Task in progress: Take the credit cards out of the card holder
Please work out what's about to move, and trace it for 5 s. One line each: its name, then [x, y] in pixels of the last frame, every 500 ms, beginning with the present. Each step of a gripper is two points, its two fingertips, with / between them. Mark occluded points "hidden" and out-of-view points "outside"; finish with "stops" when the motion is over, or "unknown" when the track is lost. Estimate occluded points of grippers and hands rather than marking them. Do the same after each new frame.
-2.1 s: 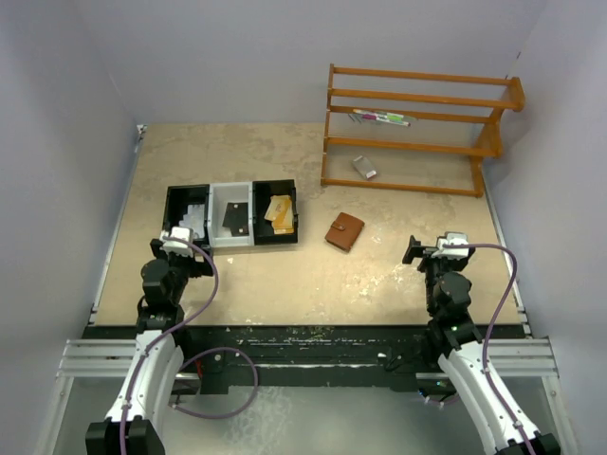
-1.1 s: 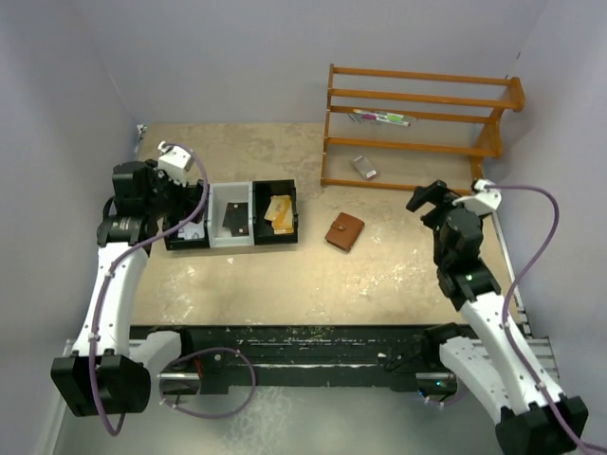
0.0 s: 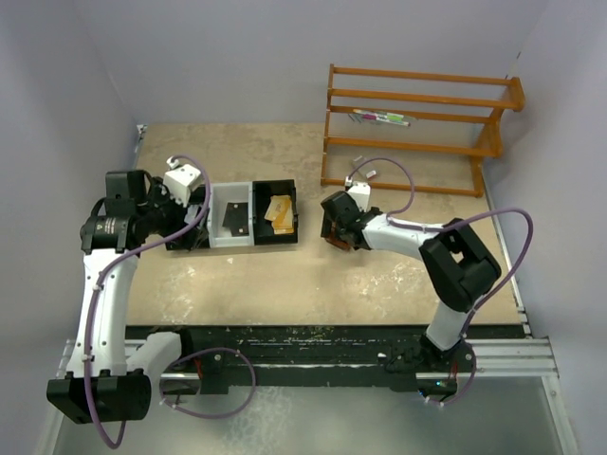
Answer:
brown leather card holder: [344, 231] [338, 234] [331, 238] hidden [277, 209] [232, 219] [222, 221] [218, 223] [218, 221] [218, 223] [222, 232]
robot's left gripper: [177, 214]/[207, 233] [177, 211]/[207, 231] [176, 211]/[206, 231] [181, 208]/[211, 228] [195, 195]/[223, 208] [199, 194]/[224, 210] [210, 204]/[224, 213] [189, 196]/[217, 210] [194, 204]/[220, 217] [215, 211]/[216, 212] [215, 211]/[215, 212]
robot's right gripper: [332, 229]/[362, 234] [325, 227]/[355, 231] [320, 239]/[345, 240] [325, 236]/[346, 232] [254, 224]/[274, 208] [216, 239]/[236, 216] [209, 241]/[227, 216] [208, 243]/[226, 217] [208, 242]/[226, 216] [211, 243]/[230, 215] [230, 245]/[244, 216]

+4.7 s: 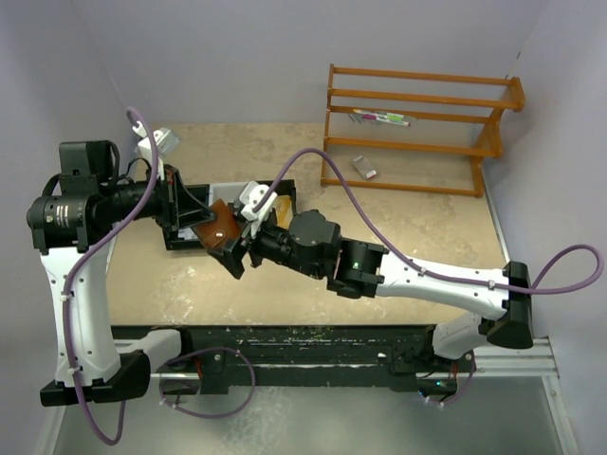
brown leather card holder: [217, 226] [225, 236] [225, 229] [221, 211] [215, 219] [207, 221] [202, 223] [200, 217] [197, 211] [194, 222] [186, 220]
robot's left gripper: [214, 213]/[215, 214] [216, 213]/[217, 214] [218, 218]/[218, 219] [184, 192]/[212, 221] [179, 201]/[203, 228] [184, 210]/[206, 235] [187, 219]/[199, 232] [182, 217]/[188, 222] [179, 214]/[183, 216] [180, 224]/[184, 228] [172, 225]/[172, 225]
robot's right gripper: [207, 249]/[230, 216] [240, 255]/[245, 229] [235, 255]/[232, 240] [231, 229]/[232, 226] [221, 226]/[225, 224] [215, 226]/[219, 224] [206, 233]/[210, 230] [201, 227]/[205, 225] [199, 223]/[204, 221] [197, 233]/[201, 231] [185, 232]/[189, 231]

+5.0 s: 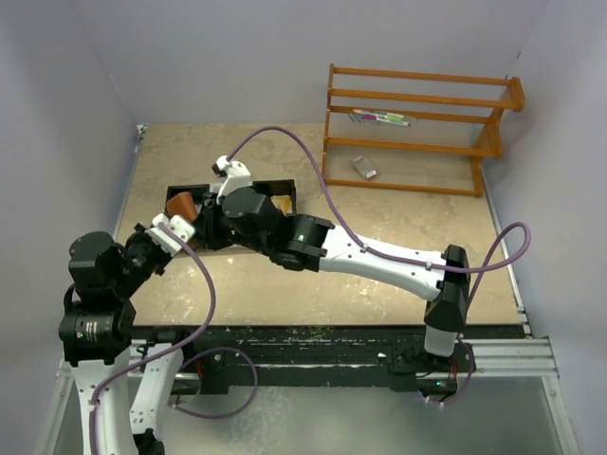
brown leather card holder: [186, 220] [187, 219] [198, 227] [211, 237] [223, 227] [227, 218] [225, 221] [225, 224] [211, 231] [206, 236] [217, 235]
robot's left gripper: [173, 226]/[173, 227] [172, 221]/[172, 221] [166, 212]/[166, 212] [161, 195]/[191, 205] [194, 211]/[217, 226] [195, 218]/[206, 225] [195, 216]/[204, 220] [203, 220]/[204, 220] [199, 211]/[200, 211] [199, 192]/[199, 192] [207, 203]/[207, 203]
robot's right gripper: [186, 233]/[190, 232] [188, 231]/[192, 230] [195, 234]/[199, 233] [219, 247]/[222, 246] [223, 242]/[225, 240] [231, 228]/[233, 226] [230, 233]/[232, 231] [229, 234]/[231, 232] [235, 228]/[240, 225] [244, 231]/[258, 223] [249, 239]/[262, 212]

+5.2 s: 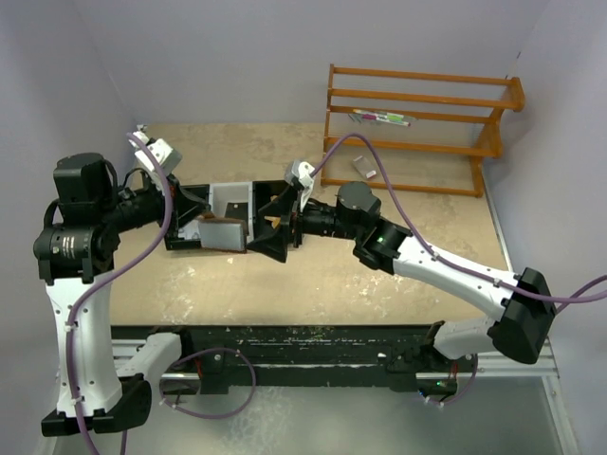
brown leather card holder: [221, 233] [228, 242] [229, 248] [233, 259] [234, 247] [234, 248] [235, 232] [238, 225] stops
robot's left gripper: [209, 203]/[209, 204] [214, 208]/[214, 208] [214, 209]/[214, 209] [206, 204]/[226, 233] [213, 226]/[227, 253] [223, 239]/[225, 244] [223, 228]/[223, 228] [228, 219]/[228, 219] stops
robot's right gripper: [247, 244]/[258, 212] [233, 235]/[241, 201] [222, 243]/[223, 233] [229, 240]/[229, 240] [237, 225]/[237, 224] [232, 228]/[232, 228] [240, 232]/[236, 215] [268, 248]/[265, 229] [268, 253]/[266, 227] [269, 258]/[267, 231] [265, 256]/[262, 233]

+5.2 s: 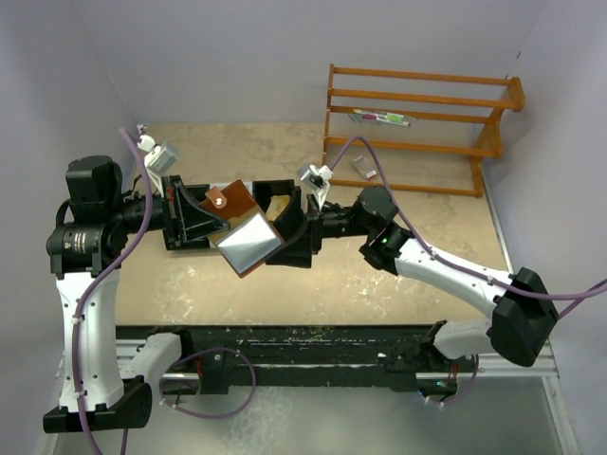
robot's left gripper: [230, 222]/[230, 222] [230, 223]/[230, 223] [230, 225]/[230, 225] [224, 212]/[231, 231] [202, 216]/[221, 245] [217, 231]/[217, 231] [230, 222]/[230, 222] stops
robot's right gripper: [266, 258]/[261, 235] [256, 235]/[257, 217] [241, 226]/[239, 211] [238, 226]/[238, 225] [224, 228]/[224, 227] [227, 233]/[228, 231] [262, 268]/[254, 250] [274, 260]/[270, 246] [272, 256]/[269, 240] [277, 256]/[272, 242] [273, 249]/[271, 244]

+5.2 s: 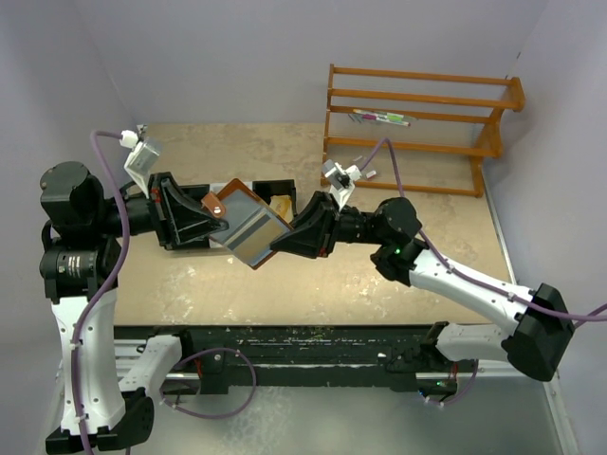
brown leather card holder: [247, 224] [246, 222] [243, 218] [236, 217] [221, 214] [213, 216] [214, 220] [211, 221] [207, 224] [205, 229] [202, 231]
robot's left gripper: [228, 219]/[228, 219] [228, 216]/[228, 216] [227, 215]/[227, 215] [223, 210]/[224, 212] [208, 215]/[222, 232] [203, 221]/[224, 247] [201, 226]/[223, 255] [196, 226]/[220, 252] [201, 224]/[223, 249] [189, 216]/[212, 234] [196, 221]/[217, 240]
robot's right gripper: [271, 243]/[270, 239] [274, 237]/[274, 233] [267, 234]/[267, 231] [259, 229]/[259, 226] [240, 216]/[241, 215] [237, 220]/[238, 218] [227, 221]/[230, 220] [224, 225]/[226, 224] [224, 228]/[226, 226] [220, 231]/[222, 230] [215, 235]/[218, 234]

